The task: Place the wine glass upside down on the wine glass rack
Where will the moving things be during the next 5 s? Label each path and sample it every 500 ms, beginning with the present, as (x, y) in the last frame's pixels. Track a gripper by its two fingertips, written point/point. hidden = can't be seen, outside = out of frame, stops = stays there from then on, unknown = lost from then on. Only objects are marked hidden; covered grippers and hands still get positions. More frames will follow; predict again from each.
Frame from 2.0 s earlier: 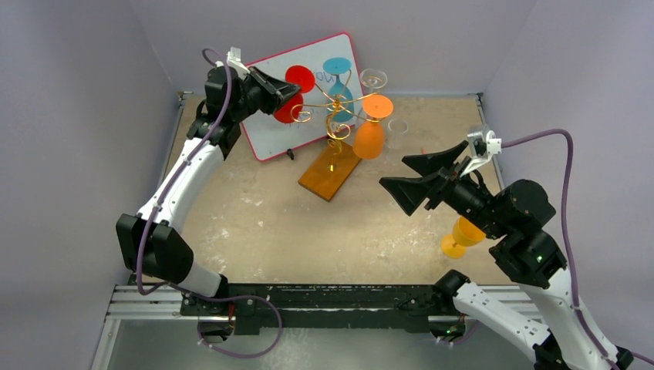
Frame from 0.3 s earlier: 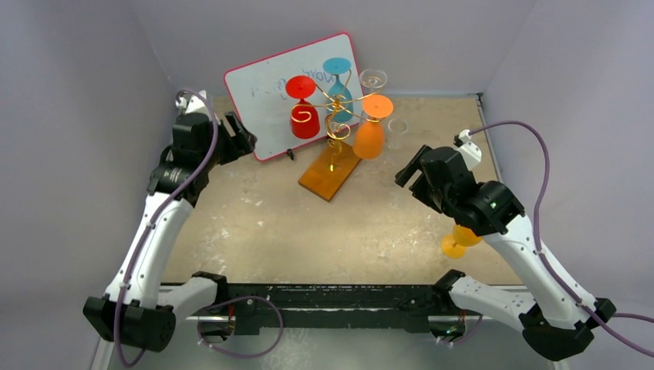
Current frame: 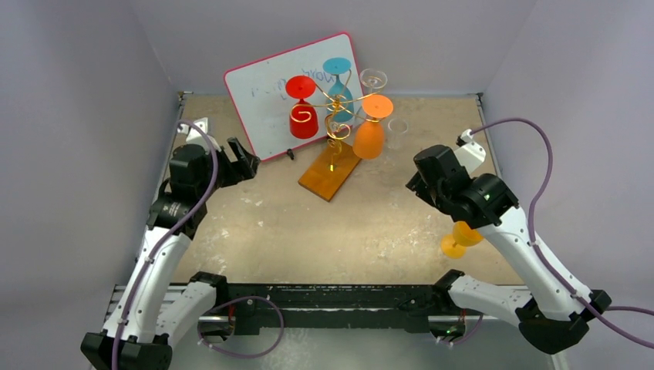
yellow wine glass: (466, 233) (466, 233) (466, 233) (466, 233) (466, 233) (466, 233) (461, 227) (460, 210) (442, 184) (409, 181) (371, 193)
robot's left gripper: (233, 164)/(258, 158) (259, 181)/(281, 179) (252, 176)/(276, 173) (248, 178)/(274, 174) (247, 177)/(273, 174) (245, 177)/(271, 174) (243, 177)/(269, 173) (250, 171)/(274, 169) (252, 153)/(274, 158) (259, 156)/(279, 181) (268, 170)/(281, 202)
robot's right gripper: (414, 180)/(429, 189) (447, 181)/(459, 191) (459, 192)/(471, 202) (458, 200)/(469, 211) (459, 204)/(468, 216) (459, 205)/(466, 215) (460, 209)/(461, 209) (465, 195)/(465, 195) (449, 173)/(449, 173) (412, 178)/(412, 177) (389, 195)/(389, 195)

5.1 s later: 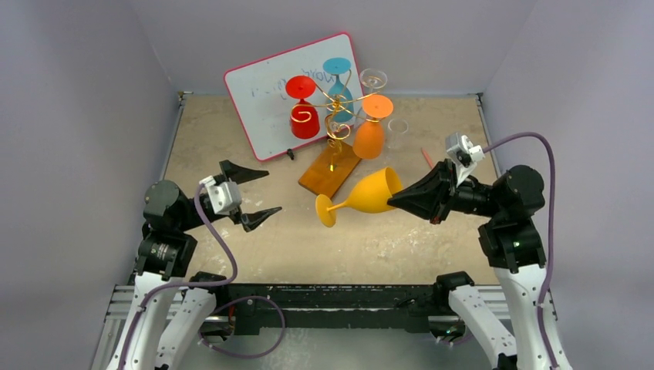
yellow wine glass: (365, 195) (342, 197) (321, 191) (314, 194) (315, 194) (306, 182) (285, 158) (254, 128) (252, 126) (268, 138) (285, 148)
robot's left gripper: (269, 173)/(281, 205) (272, 180)/(280, 214) (277, 193)/(280, 225) (279, 203)/(280, 224) (279, 216)/(279, 218) (278, 213)/(278, 215) (274, 202)/(274, 204) (263, 173)/(263, 174) (259, 139)/(260, 139) (278, 145)/(278, 145) (283, 144)/(283, 143)
robot's right gripper: (389, 197)/(389, 196) (372, 190)/(372, 190) (346, 182)/(345, 181) (340, 186)/(340, 186) (338, 182)/(338, 182) (339, 175)/(337, 157) (346, 166)/(350, 138) (359, 171)/(367, 143) (360, 173)/(370, 145) (363, 175)/(375, 146) (366, 178)/(379, 148)

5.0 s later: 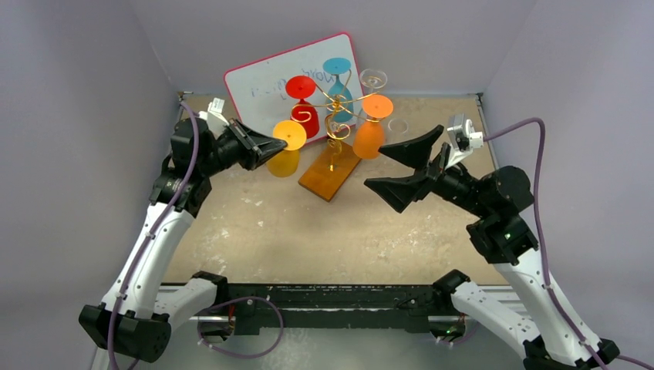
yellow wine glass: (286, 148) (299, 135) (305, 128) (311, 123) (310, 118) (306, 116) (302, 117) (298, 119) (296, 122) (299, 129) (299, 139)
robot's left gripper: (285, 143)/(285, 142) (297, 128)/(297, 127) (303, 121)/(303, 121) (309, 115)/(309, 114) (308, 110)/(308, 109) (305, 106)/(305, 105) (301, 109)/(302, 108) (298, 110)/(299, 109) (296, 113)/(297, 112) (300, 123)/(300, 122) (300, 127)/(301, 125)

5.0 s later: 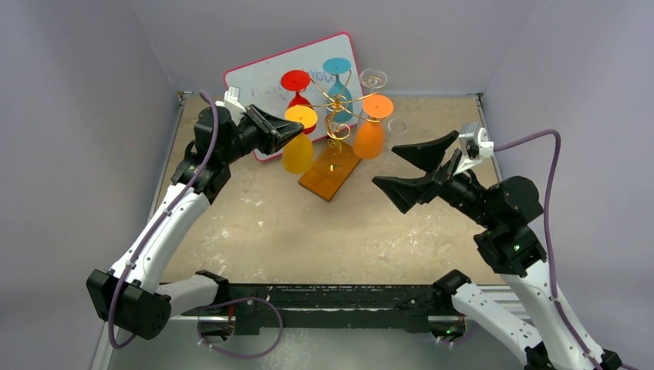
clear wine glass: (394, 141) (394, 141) (394, 141) (394, 141) (394, 141) (395, 142) (396, 145) (402, 149) (407, 165) (381, 185) (354, 202)
robot's left gripper: (300, 128)/(301, 125) (298, 137)/(301, 130) (272, 149)/(290, 137) (233, 162)/(265, 154) (229, 179)/(261, 176) (226, 176)/(258, 173) (224, 176)/(256, 172) (223, 175)/(255, 172) (231, 176)/(261, 174) (250, 167)/(275, 172) (268, 169)/(286, 197)
robot's right gripper: (373, 175)/(391, 146) (375, 163)/(397, 141) (387, 122)/(421, 122) (429, 106)/(441, 110) (412, 122)/(422, 127) (403, 129)/(411, 133) (409, 131)/(412, 133) (417, 138)/(419, 138) (428, 154)/(430, 155) (395, 174)/(396, 174) (375, 179)/(376, 179)

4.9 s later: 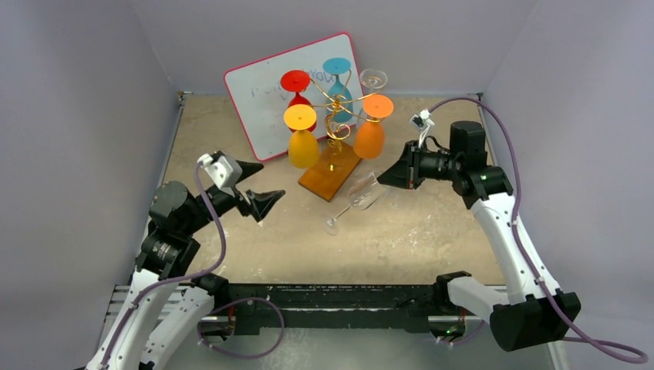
clear wine glass: (358, 199) (339, 211) (326, 205) (318, 202) (317, 203) (311, 200) (287, 179) (279, 169) (274, 161) (273, 159) (276, 165)
robot's left gripper: (264, 165)/(284, 189) (281, 191)/(287, 224) (283, 212)/(281, 246) (283, 220)/(281, 241) (282, 232)/(282, 234) (280, 234)/(280, 236) (278, 222)/(278, 224) (275, 207)/(276, 209) (276, 193)/(277, 195) (273, 191)/(274, 192) (271, 185)/(273, 188)
robot's right gripper: (378, 179)/(378, 178) (358, 186)/(358, 186) (344, 178)/(344, 178) (333, 176)/(334, 175) (331, 176)/(331, 175) (331, 170)/(334, 166) (333, 168)/(338, 159) (332, 165)/(339, 156) (312, 182)/(315, 171) (290, 199)/(292, 188) (288, 190)/(288, 189)

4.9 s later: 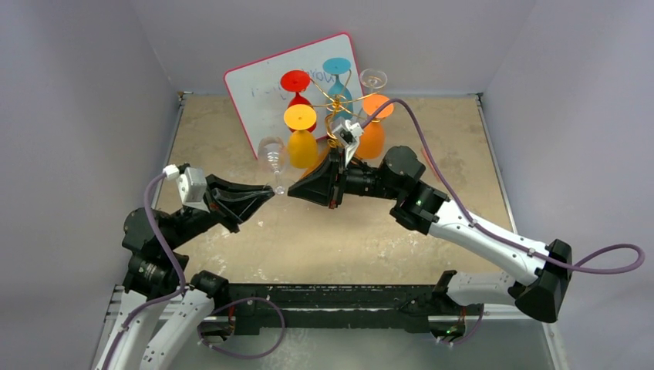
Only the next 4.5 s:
clear wine glass: (274, 163) (293, 180) (317, 181) (343, 158) (353, 147) (359, 142) (356, 143) (350, 142) (345, 138) (341, 136)
robot's left gripper: (272, 187)/(273, 188) (269, 165)/(282, 189) (247, 154)/(275, 170) (238, 166)/(268, 167) (237, 177)/(266, 176) stops
robot's right gripper: (288, 191)/(288, 190) (302, 192)/(302, 192) (322, 181)/(323, 181) (350, 154)/(350, 154) (360, 139)/(360, 139) (367, 126)/(367, 127) (362, 124)/(362, 125) (356, 121)/(356, 121) (352, 118)/(352, 118) (346, 117)/(346, 118)

